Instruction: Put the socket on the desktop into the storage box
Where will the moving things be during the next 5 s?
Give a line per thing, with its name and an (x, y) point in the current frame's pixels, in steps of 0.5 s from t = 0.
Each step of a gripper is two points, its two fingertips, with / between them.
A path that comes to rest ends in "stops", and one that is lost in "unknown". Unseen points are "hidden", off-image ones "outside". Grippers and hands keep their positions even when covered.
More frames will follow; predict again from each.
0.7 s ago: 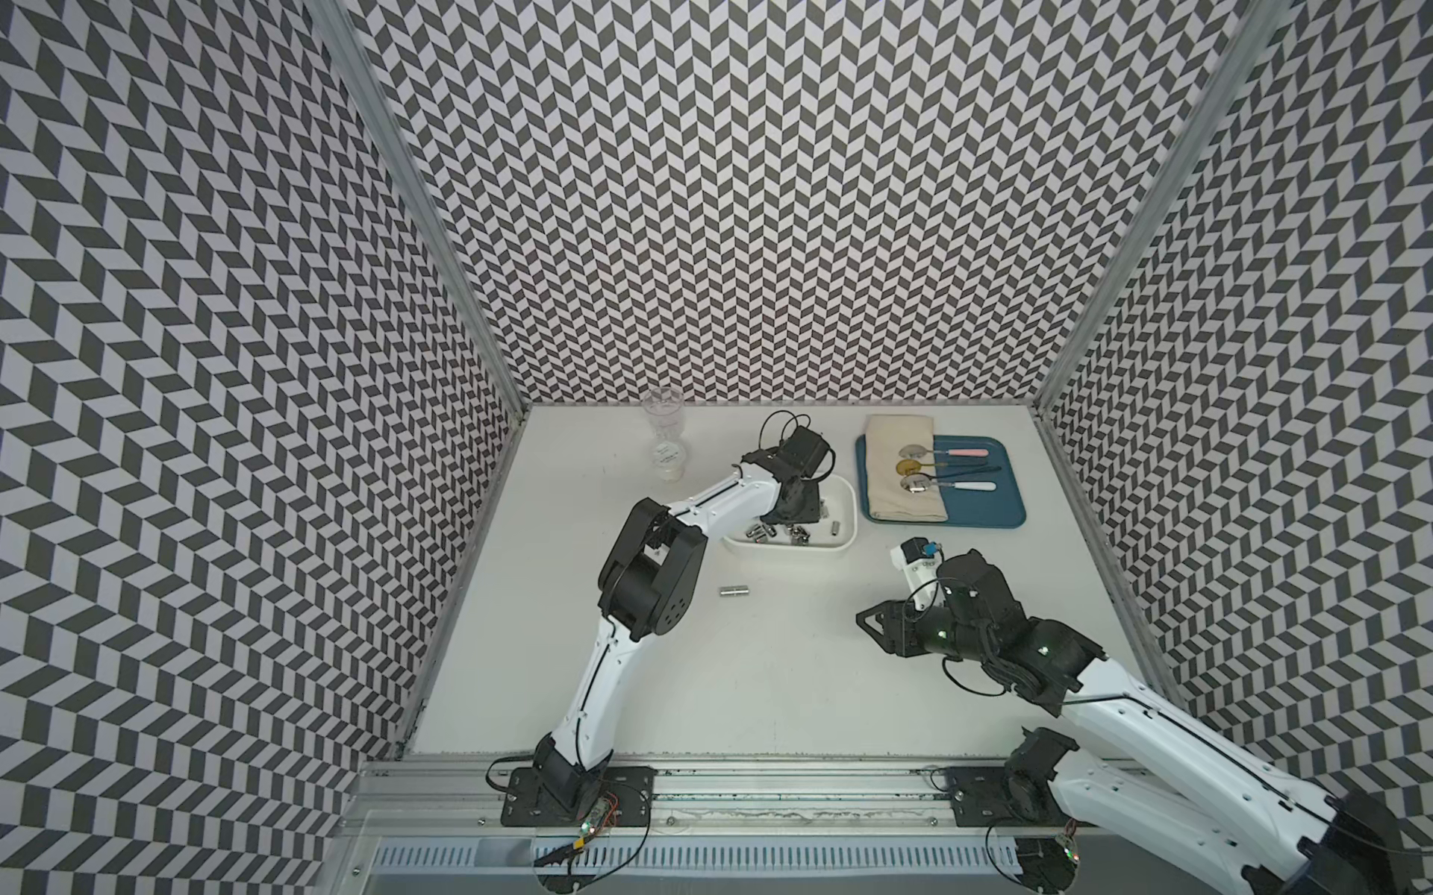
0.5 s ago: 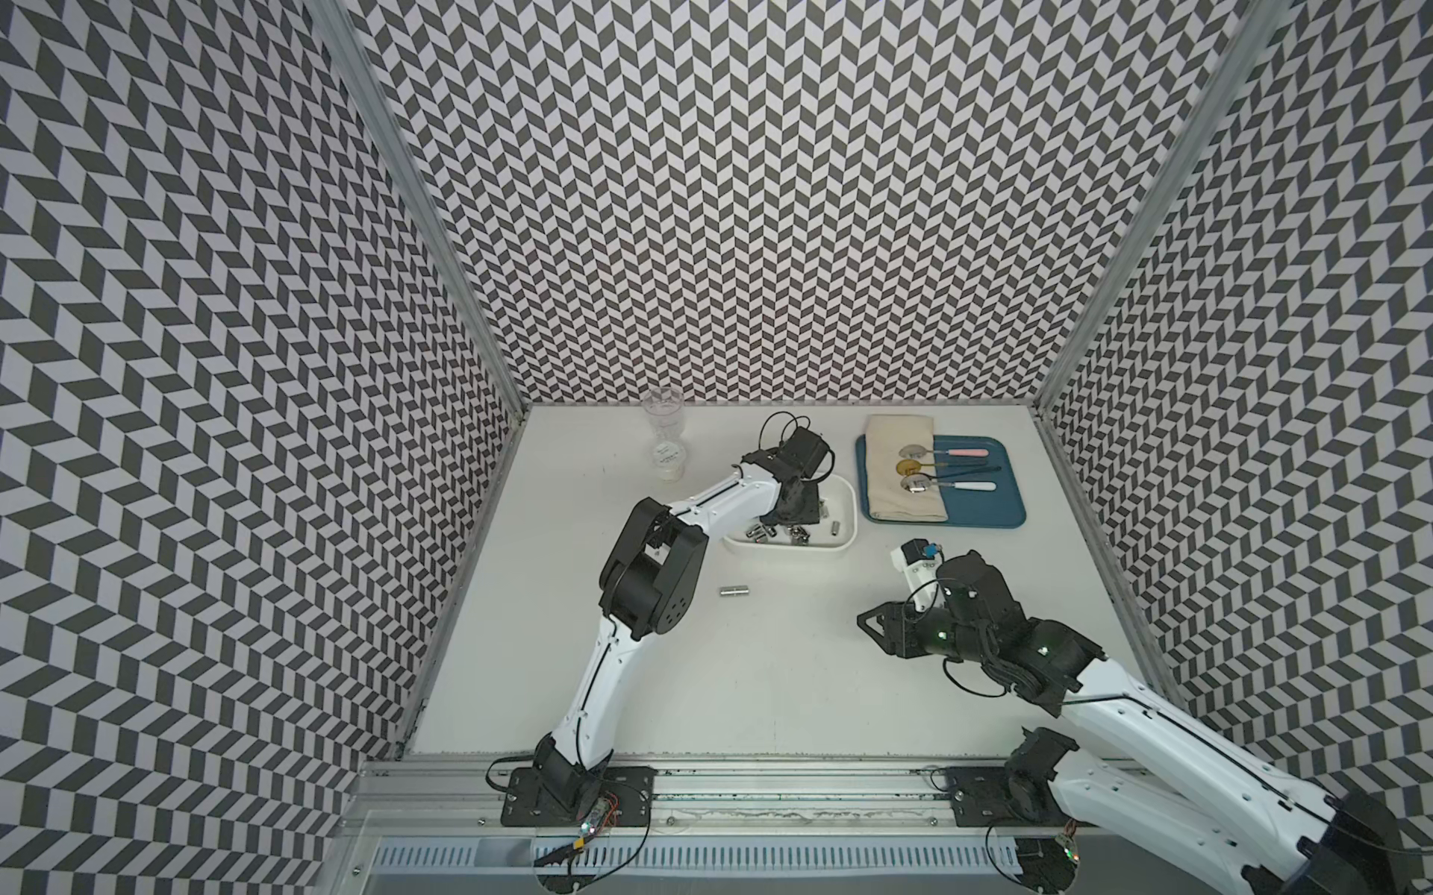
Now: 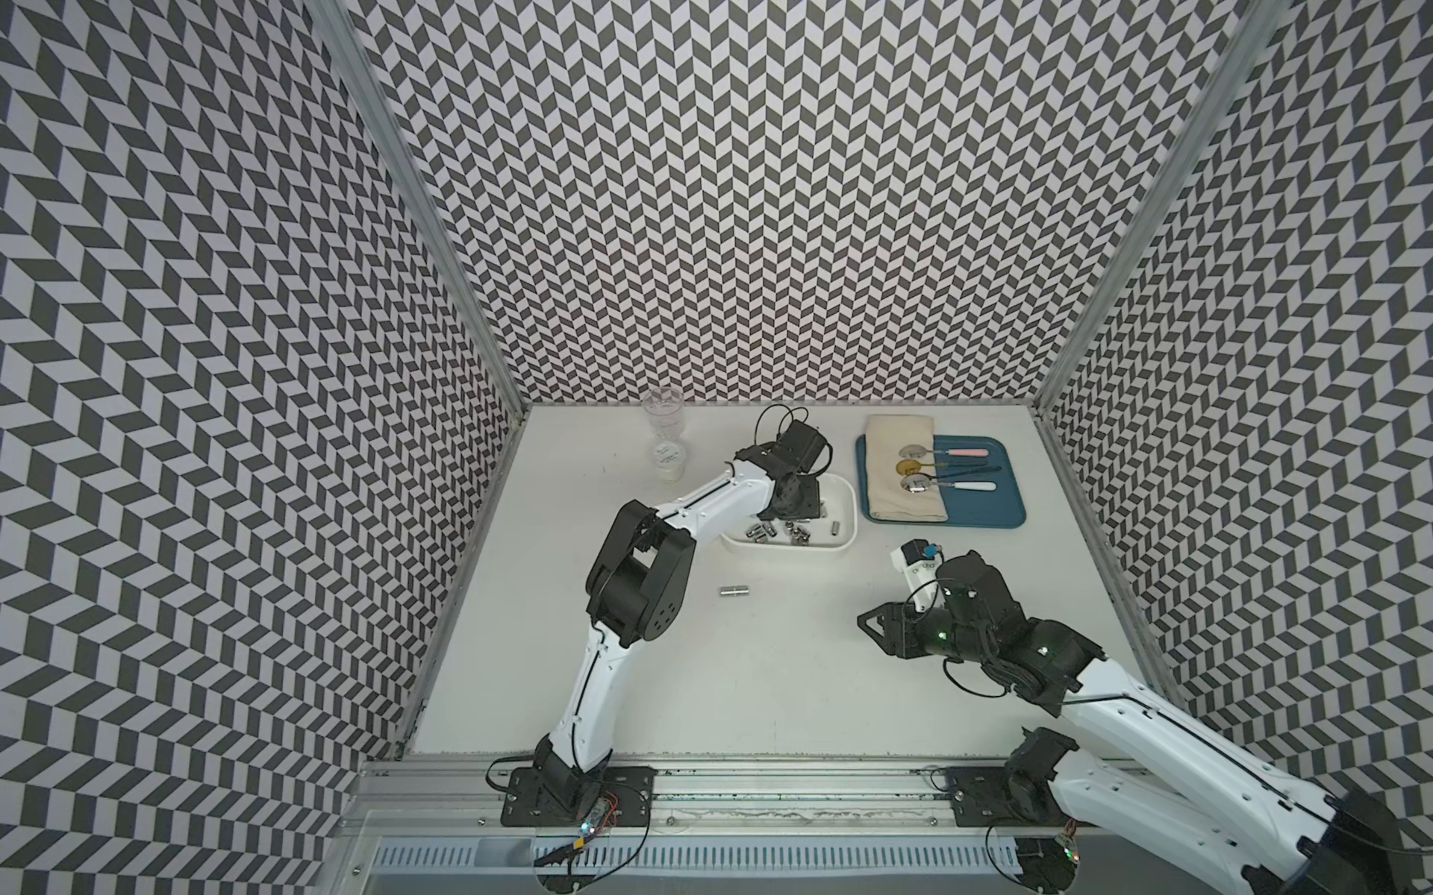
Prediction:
robot's left gripper: (781, 508)/(812, 506) (756, 505)/(794, 502) (711, 561)/(754, 556) (704, 584)/(750, 576) (707, 595)/(749, 590) (714, 591)/(752, 588) (719, 590)/(746, 588) (719, 590)/(745, 588) (728, 548)/(755, 546) (735, 509)/(762, 506) (739, 502)/(765, 501)
robot's right gripper: (858, 622)/(877, 620) (851, 614)/(872, 611) (826, 618)/(847, 612) (813, 626)/(834, 619) stops

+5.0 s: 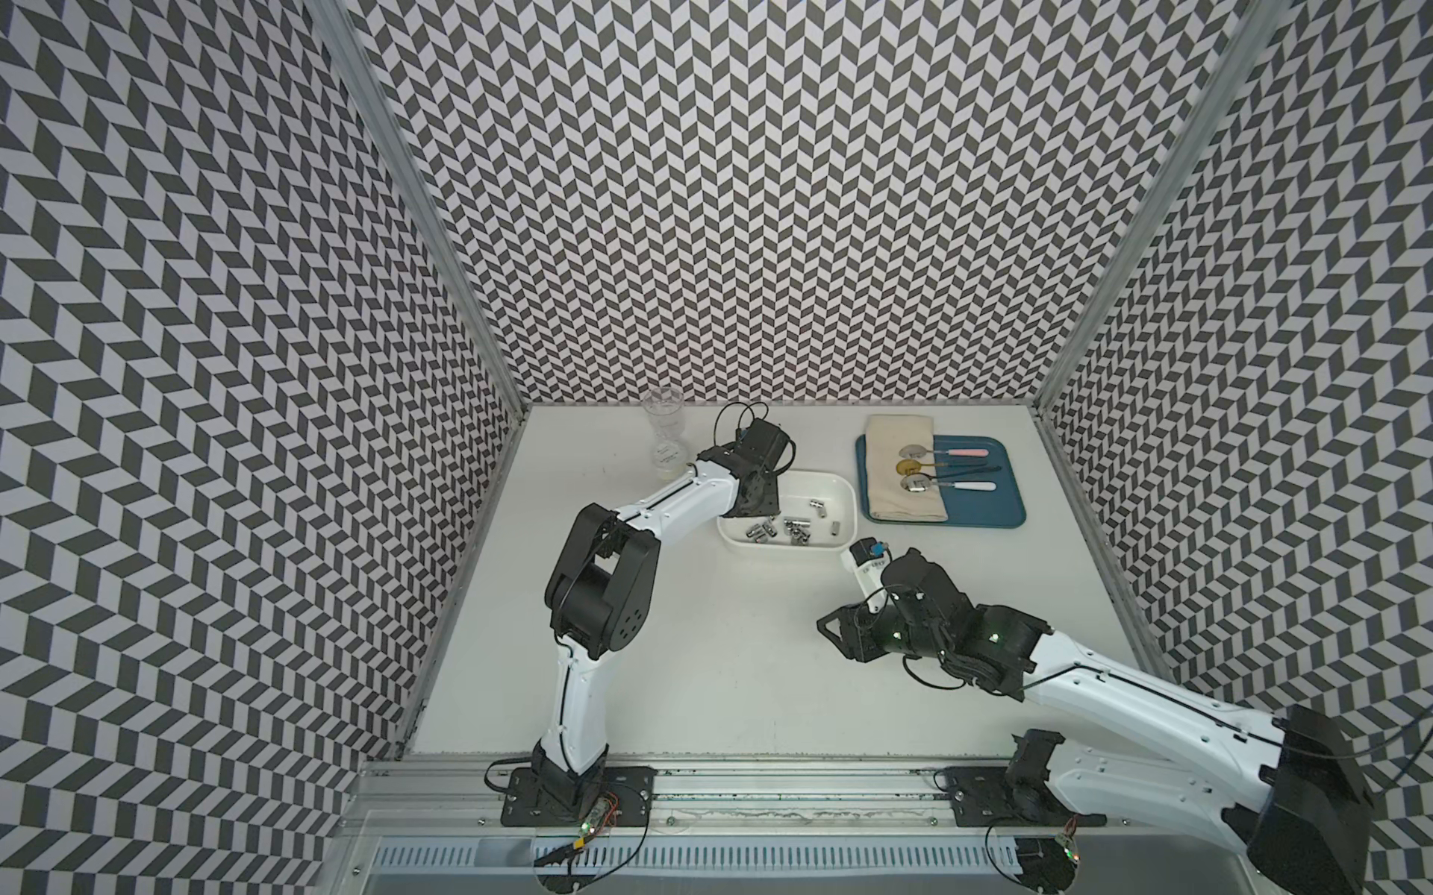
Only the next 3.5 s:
robot's left gripper: (739, 502)/(765, 501) (732, 509)/(762, 508) (729, 496)/(764, 493) (666, 499)/(723, 493) (551, 525)/(607, 509) (554, 530)/(607, 518) (572, 516)/(628, 511) (571, 514)/(627, 509)
robot's right gripper: (817, 626)/(839, 619) (819, 626)/(840, 620) (826, 613)/(849, 607) (857, 523)/(910, 524) (945, 496)/(1007, 511) (979, 525)/(1040, 546) (965, 527)/(1025, 539) (961, 508)/(1021, 518)

